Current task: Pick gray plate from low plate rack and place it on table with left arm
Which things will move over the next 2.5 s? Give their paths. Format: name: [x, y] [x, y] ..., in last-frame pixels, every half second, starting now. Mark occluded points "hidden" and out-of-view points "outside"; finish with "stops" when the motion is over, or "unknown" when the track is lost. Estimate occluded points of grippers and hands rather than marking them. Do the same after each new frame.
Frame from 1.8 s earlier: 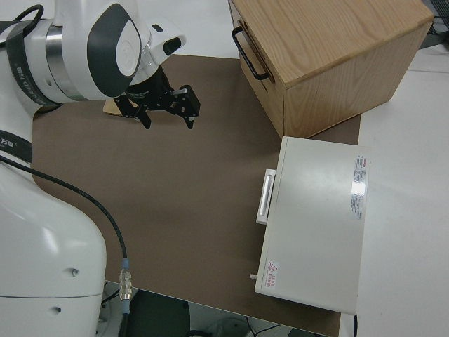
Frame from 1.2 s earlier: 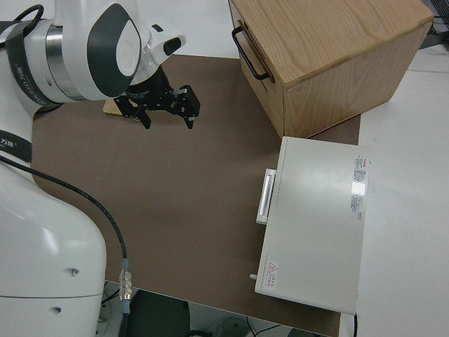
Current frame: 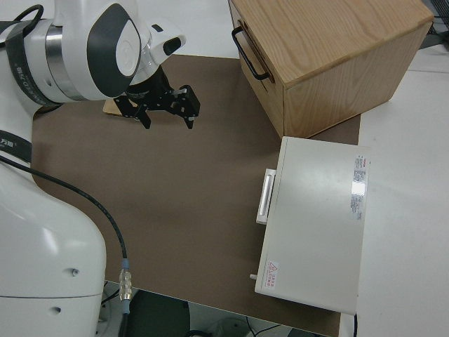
gray plate: hidden [29, 170] [34, 174] [39, 177] stops

